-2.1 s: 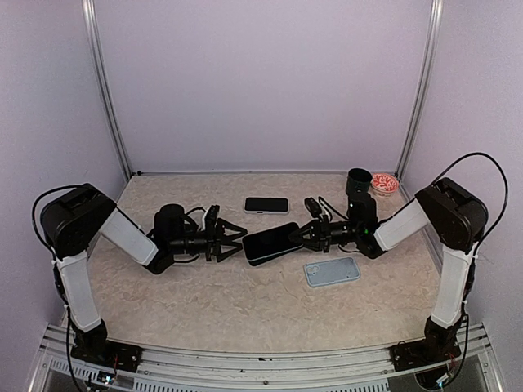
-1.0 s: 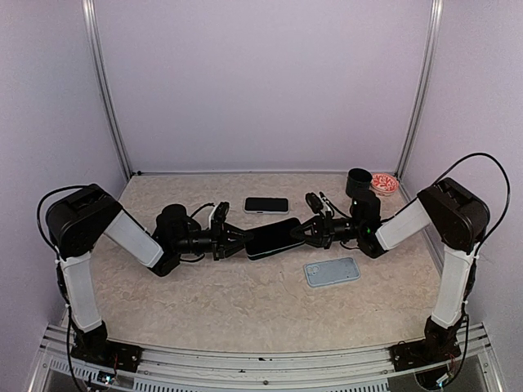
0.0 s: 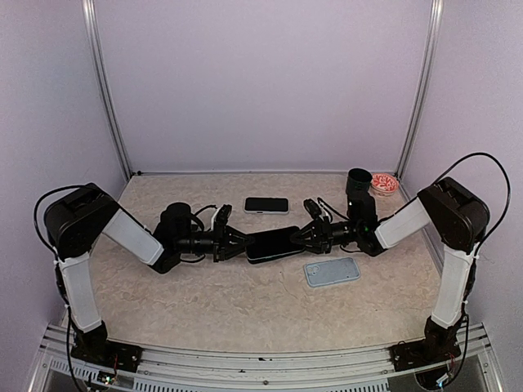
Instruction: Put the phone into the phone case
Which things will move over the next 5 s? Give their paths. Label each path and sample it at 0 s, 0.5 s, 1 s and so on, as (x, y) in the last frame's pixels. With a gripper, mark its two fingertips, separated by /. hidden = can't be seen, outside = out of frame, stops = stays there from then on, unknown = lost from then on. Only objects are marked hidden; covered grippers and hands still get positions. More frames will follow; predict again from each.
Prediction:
robot's left gripper: (252, 245)/(253, 241) (251, 242)/(252, 238) (250, 239)/(249, 231) (252, 240)/(250, 232) (252, 240)/(252, 237) (255, 244)/(256, 241) (254, 243)/(255, 240) (252, 242)/(254, 237) (248, 241)/(248, 233) (247, 241)/(246, 237) (247, 241)/(246, 239)
robot's right gripper: (291, 239)/(292, 244) (289, 238)/(289, 240) (286, 234)/(285, 236) (286, 233)/(286, 235) (286, 234)/(286, 236) (285, 232)/(285, 236) (284, 232)/(284, 234) (285, 230)/(285, 232) stops

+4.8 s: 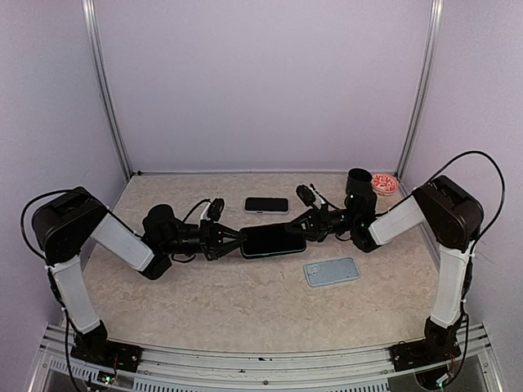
robot's left gripper: (246, 240)/(246, 238) (247, 239)/(247, 238) (246, 241)/(246, 240) (244, 237)/(245, 231) (248, 239)/(248, 234) (247, 239)/(248, 238) (242, 237)/(244, 232) (244, 232)/(245, 227) (245, 228)/(246, 226) (241, 229)/(246, 225) (230, 226)/(237, 219)

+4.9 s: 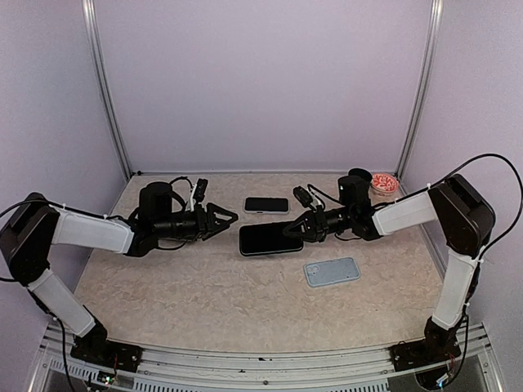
black phone in black case: (271, 238) (271, 238) (272, 240) (273, 242) (273, 240) (274, 237) (274, 231) stops
robot's left gripper: (229, 224)/(236, 217) (247, 233)/(253, 228) (251, 232)/(252, 231) (251, 231)/(252, 231) (248, 231)/(251, 229) (241, 237)/(247, 232) (244, 242)/(249, 237) (245, 241)/(251, 235) (248, 242)/(253, 236) (253, 242)/(254, 240) (242, 235)/(248, 228)

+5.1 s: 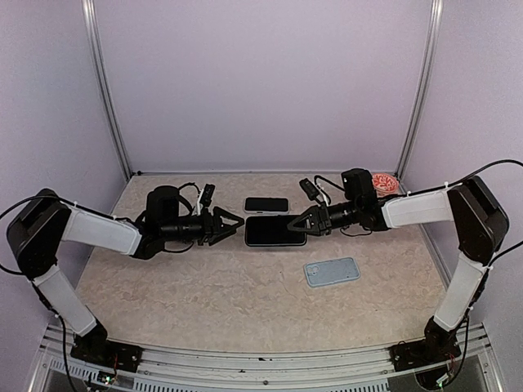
black phone in black case: (276, 230) (276, 230) (275, 229) (271, 228) (268, 227) (267, 225) (267, 226) (267, 229) stops
robot's left gripper: (236, 230)/(243, 222) (227, 228)/(243, 223) (225, 231)/(244, 226) (223, 230)/(242, 224) (222, 230)/(241, 223) (222, 233)/(240, 226) (222, 235)/(240, 227) stops
robot's right gripper: (289, 228)/(289, 228) (290, 227)/(290, 228) (287, 225)/(288, 227) (277, 219)/(278, 221) (277, 223)/(278, 224) (276, 220)/(278, 222) (277, 222)/(281, 227) (279, 223)/(286, 230) (284, 224)/(293, 230) stops

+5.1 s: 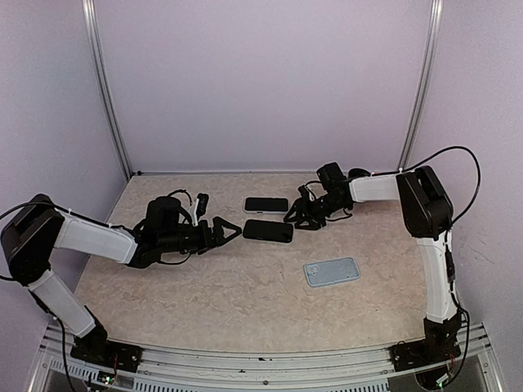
light blue phone case: (332, 272) (332, 272) (332, 272) (332, 272) (332, 272) (332, 272) (332, 272) (332, 272) (327, 277) (322, 283) (321, 283)
robot's left gripper: (223, 239)/(240, 231) (223, 240)/(240, 232) (223, 240)/(240, 231) (223, 240)/(240, 231) (222, 244)/(240, 236) (218, 246)/(238, 239) (266, 262)/(288, 264) (297, 275)/(318, 283) (301, 285)/(322, 294) (296, 290)/(317, 298) (293, 292)/(314, 299)
robot's right gripper: (286, 220)/(297, 227) (292, 226)/(304, 232) (283, 228)/(293, 233) (279, 226)/(290, 232) (297, 229)/(310, 232) (323, 248)/(338, 250) (328, 249)/(348, 254) (329, 251)/(351, 256) (329, 257)/(350, 264) (320, 268)/(341, 272) (318, 269)/(339, 273)

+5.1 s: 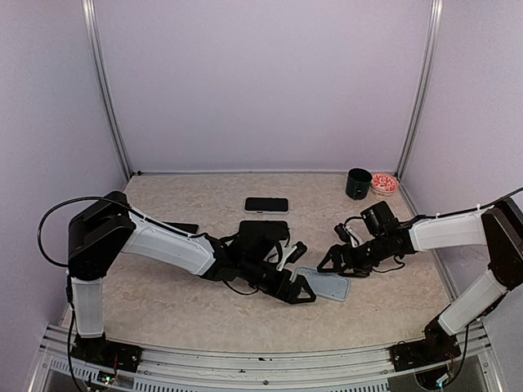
light blue phone case: (321, 283) (320, 285) (316, 286) (308, 281) (301, 284) (293, 287) (286, 286) (266, 276) (268, 269) stops
robot's left gripper: (293, 293)/(314, 299) (291, 287)/(312, 291) (292, 279)/(313, 280) (286, 274)/(304, 272) (266, 256)/(287, 251) (249, 245)/(270, 240) (216, 218)/(237, 208) (188, 210)/(210, 197) (162, 207)/(183, 191) (151, 213)/(171, 197) (149, 222)/(170, 206)
robot's right gripper: (318, 270)/(339, 274) (317, 274)/(337, 278) (312, 279)/(330, 283) (300, 274)/(318, 277) (293, 284)/(311, 286) (297, 292)/(316, 292) (283, 306)/(299, 302) (248, 296)/(264, 293) (240, 287)/(258, 284) (221, 248)/(240, 246) (214, 236)/(235, 236)

